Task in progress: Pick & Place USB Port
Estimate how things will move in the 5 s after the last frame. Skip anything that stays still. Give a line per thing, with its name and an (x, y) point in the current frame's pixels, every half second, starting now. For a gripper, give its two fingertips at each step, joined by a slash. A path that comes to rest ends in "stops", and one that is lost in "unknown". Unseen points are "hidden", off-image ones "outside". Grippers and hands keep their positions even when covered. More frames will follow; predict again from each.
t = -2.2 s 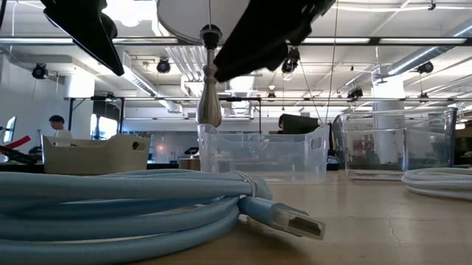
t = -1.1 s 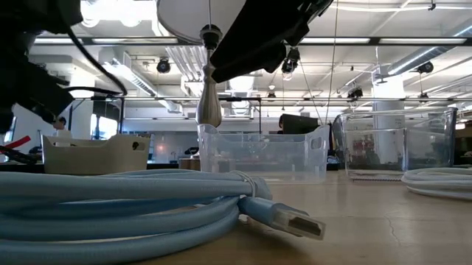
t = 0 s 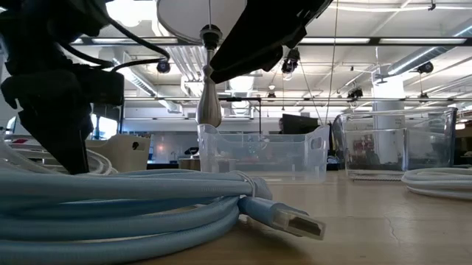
small coiled white cable: (52, 162) (55, 171) (50, 171) (61, 167) (72, 163) (142, 74) (216, 64) (241, 114) (241, 129) (241, 141) (241, 142)
translucent plastic basket: (263, 154) (263, 154) (263, 154) (263, 154) (263, 154) (263, 154) (263, 154) (260, 154) (254, 155) (249, 155) (249, 155)
robot's left gripper: (86, 174)/(84, 173) (84, 151)/(75, 146) (53, 165)/(33, 157) (27, 178)/outside (42, 180)/(35, 179) (143, 71)/(140, 69) (232, 55)/(232, 55) (252, 128)/(254, 129) (253, 141)/(256, 145) (255, 122)/(261, 127) (259, 66)/(264, 64)
robot's right gripper: (213, 69)/(213, 79) (213, 69)/(213, 79) (213, 69)/(213, 80) (213, 69)/(213, 80) (214, 70)/(213, 80) (254, 40)/(251, 54) (314, 63)/(308, 74) (322, 75)/(317, 86) (324, 79)/(318, 90) (334, 76)/(329, 90) (424, 118)/(420, 129)

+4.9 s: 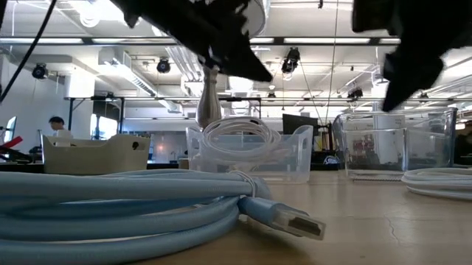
large coiled white cable: (448, 183) (448, 183) (445, 183) (435, 174) (363, 101) (278, 56) (266, 89) (258, 105) (251, 119) (251, 120) (252, 127)
clear acrylic bin: (395, 144) (395, 144) (380, 145) (365, 146) (358, 146) stops
robot's left gripper: (258, 76)/(264, 76) (256, 65)/(260, 64) (256, 60)/(259, 59) (208, 26)/(207, 21) (189, 11)/(188, 3) stops
robot's right gripper: (390, 97)/(386, 111) outside outside outside (387, 19)/(387, 19) (249, 37)/(249, 37) (238, 65)/(238, 65) (224, 99)/(226, 99) (234, 104)/(236, 104) stops

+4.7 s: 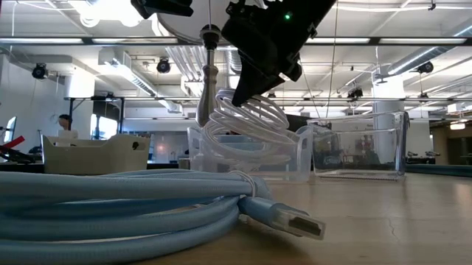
large coiled white cable: (251, 120) (252, 132) (253, 138) (253, 138) (254, 138) (254, 139) (252, 139) (255, 144) stops
translucent plastic basket: (250, 155) (252, 155) (252, 155) (252, 155) (255, 155) (260, 155) stops
clear acrylic bin: (358, 146) (358, 146) (358, 146) (358, 146) (360, 146) (364, 146) (369, 146) stops
robot's right gripper: (235, 105)/(236, 105) (233, 104)/(240, 104) (232, 102)/(239, 102) (240, 109)/(244, 106) (244, 122)/(247, 119) (248, 131)/(251, 127) (249, 126)/(253, 121) (248, 90)/(252, 90) (436, 83)/(435, 89) outside outside

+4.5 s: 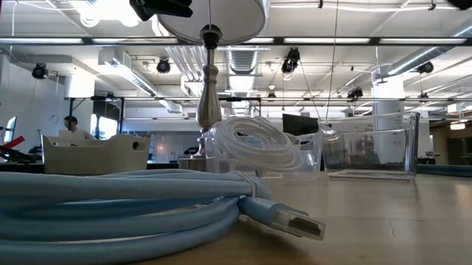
coiled blue cable: hidden hidden hidden hidden (435, 31) (410, 41) (378, 53) (371, 91) (362, 124) (358, 143) (361, 149)
robot's left gripper: (188, 13)/(188, 3) (187, 19)/(186, 11) (192, 12)/(191, 4) (192, 12)/(190, 4) (193, 11)/(191, 2) (192, 11)/(191, 2) (192, 12)/(190, 4) (191, 13)/(191, 4) (190, 20)/(189, 12) (190, 21)/(189, 12) (184, 31)/(182, 21)
robot's right gripper: outside outside outside outside outside (346, 39)/(348, 39) (350, 61)/(352, 60) (343, 103)/(344, 102) (346, 126)/(348, 125) (343, 124)/(349, 124) (316, 80)/(322, 82)

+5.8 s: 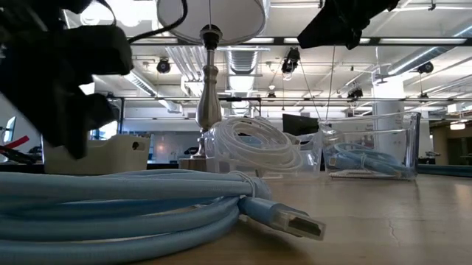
coiled blue cable: hidden hidden hidden hidden (106, 109) (147, 86) (188, 63) (195, 60) (203, 57) (211, 64) (219, 74)
coiled blue cable: (133, 215) (133, 215) (145, 214) (206, 210) (243, 207) stops
robot's left gripper: (85, 147)/(68, 135) outside outside (70, 140)/(65, 139) (148, 80)/(148, 80) (172, 49)/(174, 49) (175, 47)/(178, 47) (176, 48)/(178, 49) (184, 40)/(187, 40) (188, 48)/(191, 48) (189, 50)/(193, 51)
robot's right gripper: (297, 43)/(299, 47) (301, 54)/(302, 57) (295, 46)/(298, 49) (294, 45)/(296, 51) (243, 41)/(245, 55) (230, 52)/(234, 68) (228, 46)/(232, 61) (228, 39)/(230, 53) (226, 29)/(227, 45) (229, 46)/(229, 48) (230, 47)/(231, 50)

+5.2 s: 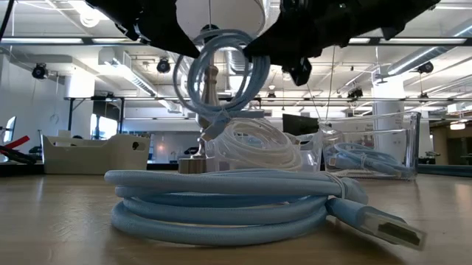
coiled blue cable: (223, 78) (284, 74) (335, 86) (357, 111) (358, 122) (360, 133) stops
coiled blue cable: (243, 207) (243, 207) (243, 207) (243, 207) (243, 207) (243, 207) (243, 207) (243, 207) (243, 207) (234, 197) (275, 201)
robot's left gripper: (188, 50)/(194, 51) (188, 49)/(195, 51) (186, 52)/(194, 54) (186, 52)/(194, 54) (186, 52)/(194, 55) (193, 63)/(196, 60) (194, 70)/(197, 67) (192, 73)/(196, 71) (195, 60)/(196, 59) (197, 57)/(199, 60) (198, 58)/(199, 61)
robot's right gripper: (240, 55)/(241, 57) (291, 32)/(291, 34) (356, 73)/(357, 74) (360, 100)/(361, 100) (351, 112)/(357, 109) (316, 75)/(325, 78) (283, 97)/(283, 109) (247, 144)/(250, 152) (250, 177)/(252, 182) (252, 193)/(253, 194) (272, 174)/(272, 174)

